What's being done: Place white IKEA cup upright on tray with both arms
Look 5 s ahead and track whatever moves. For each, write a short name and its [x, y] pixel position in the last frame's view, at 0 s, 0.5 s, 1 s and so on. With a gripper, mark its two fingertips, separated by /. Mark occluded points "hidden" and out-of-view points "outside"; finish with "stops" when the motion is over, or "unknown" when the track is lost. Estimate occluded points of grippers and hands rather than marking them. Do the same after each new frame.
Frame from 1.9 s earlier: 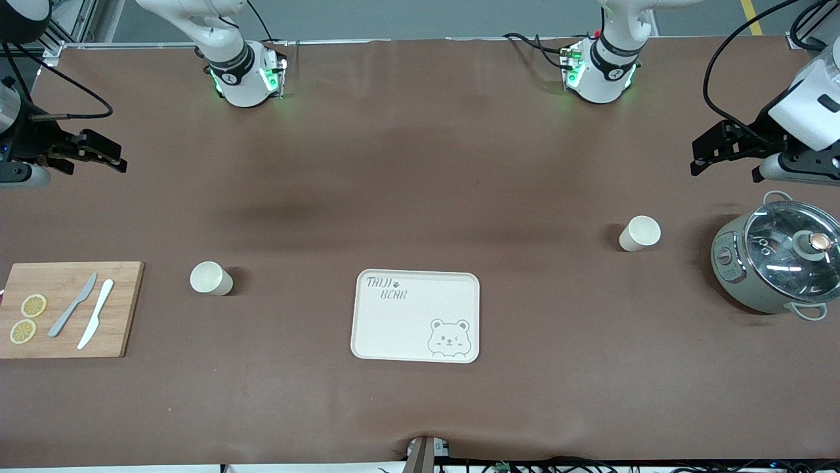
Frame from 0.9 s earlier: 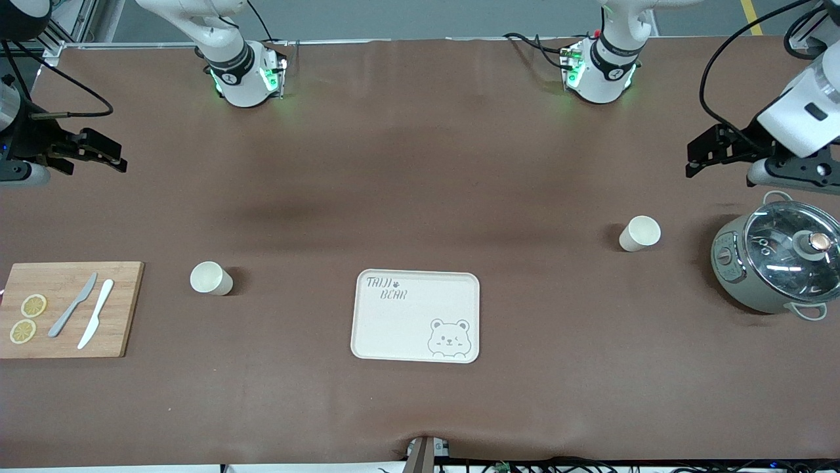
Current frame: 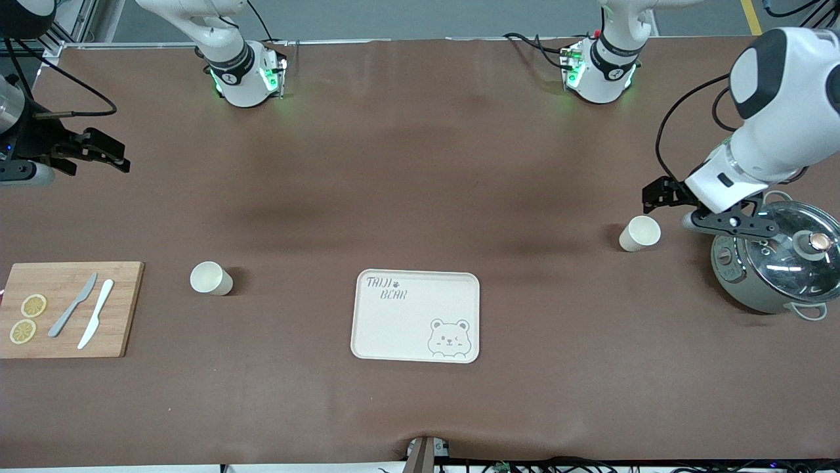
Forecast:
robot's left gripper: [647, 210]/[693, 217] [630, 212]/[673, 219] [621, 217]/[662, 223] [619, 222]/[658, 229] [615, 224]/[652, 230] [612, 221]/[648, 226] [605, 224]/[640, 230] [603, 228]/[637, 233] [606, 232]/[634, 236] [616, 237]/[622, 238] [621, 240]/[623, 240]

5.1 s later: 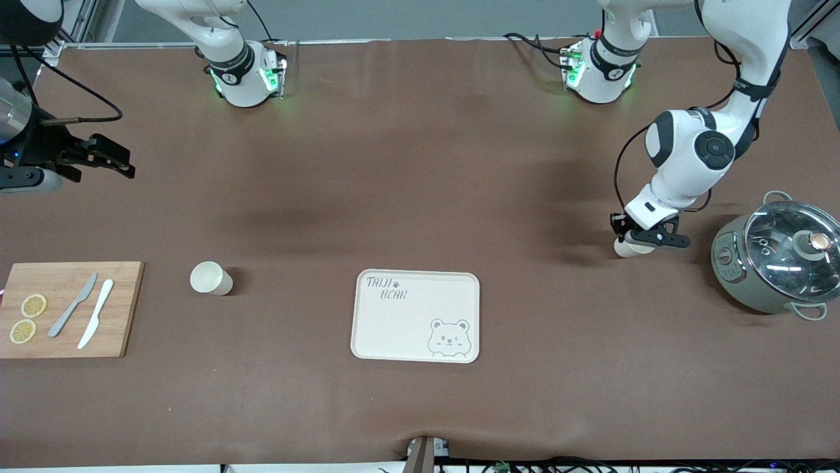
white cup: [635, 240] [623, 245] [600, 243] [564, 246] [532, 256] [512, 264] [488, 276] [470, 281] [458, 288] stops
robot's left gripper: [621, 240]/[623, 241] [616, 247]/[619, 248] [593, 244]/[596, 244] [558, 245]/[560, 245] [521, 260]/[524, 260] [493, 270]/[495, 270] [470, 281]/[472, 281] [452, 286]/[454, 286] [442, 293]/[444, 293] [439, 297]/[441, 297] [438, 298]/[440, 298]
robot's right gripper: [83, 177]/[132, 173] [83, 177]/[132, 174] [83, 178]/[132, 174] [83, 178]/[132, 174] [83, 178]/[132, 174] [83, 178]/[132, 174] [83, 178]/[132, 174] [87, 206]/[134, 204] [97, 269]/[142, 268] [123, 289]/[164, 287] [129, 288]/[169, 285]

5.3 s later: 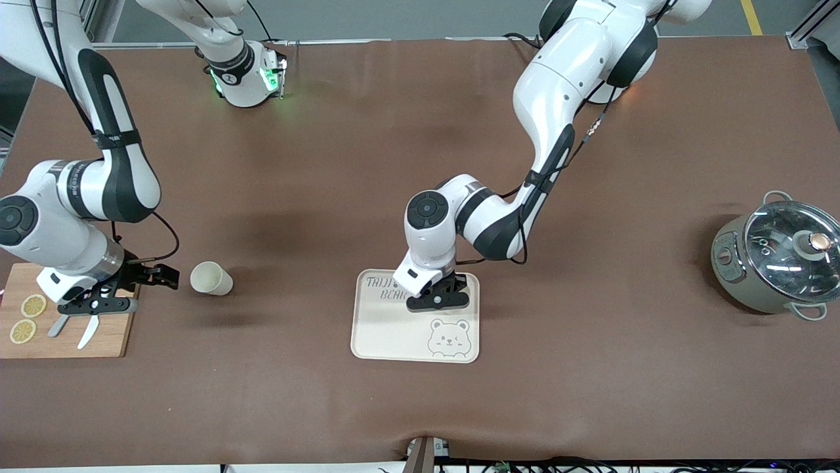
white cup: [211, 279] [211, 279] [211, 279] [211, 279] [211, 279] [210, 279] [206, 281] [200, 277] [193, 269] [202, 264] [258, 260]
robot's left gripper: [438, 299]/[440, 299] [439, 300]/[441, 300] [432, 300]/[445, 299] [425, 300]/[451, 298] [423, 298]/[459, 294] [431, 291]/[467, 286] [456, 280]/[498, 277] [521, 283]/[568, 285] [591, 285]/[642, 292] [661, 286]/[714, 296] [703, 279]/[758, 286]
robot's right gripper: [134, 288]/[174, 285] [143, 290]/[182, 287] [153, 288]/[191, 285] [160, 285]/[197, 282] [168, 283]/[203, 279] [172, 284]/[205, 280] [188, 284]/[195, 283] [191, 284]/[193, 284] [182, 279]/[184, 278] [184, 264]/[185, 264] [247, 259]/[248, 259]

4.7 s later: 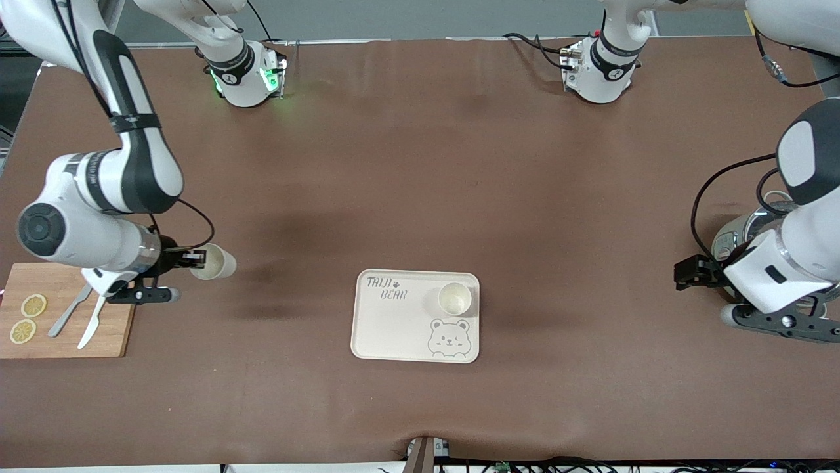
white cup: [214, 263] [288, 258] [345, 266] [370, 284] [370, 301] [377, 306] stops
robot's left gripper: [681, 286]/[735, 295] [713, 269]/[768, 275] [714, 235]/[770, 241] [713, 200]/[768, 205] [718, 184]/[777, 188] [719, 184]/[777, 189] [724, 185]/[780, 189] [723, 190]/[779, 195] [723, 197]/[779, 202] [731, 202]/[789, 207] [732, 202]/[790, 208]
robot's right gripper: [201, 263]/[203, 263] [275, 255]/[277, 256] [334, 265]/[336, 265] [359, 282]/[361, 282] [359, 299]/[361, 299] [367, 304]/[368, 305] [358, 303]/[373, 308] [346, 302]/[379, 311] [331, 279]/[367, 289] [238, 235]/[283, 243] [78, 223]/[131, 223]

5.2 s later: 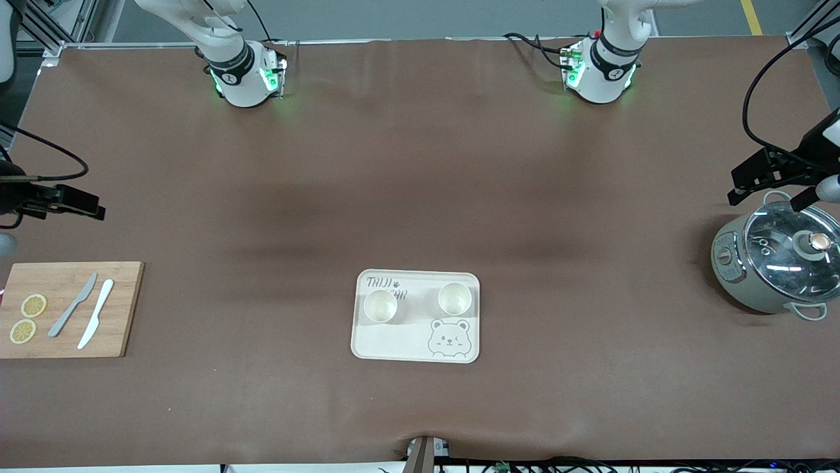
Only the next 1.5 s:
robot's right gripper: [49, 214]/[102, 215] [64, 211]/[114, 212] [81, 214]/[129, 216] [83, 212]/[130, 215]

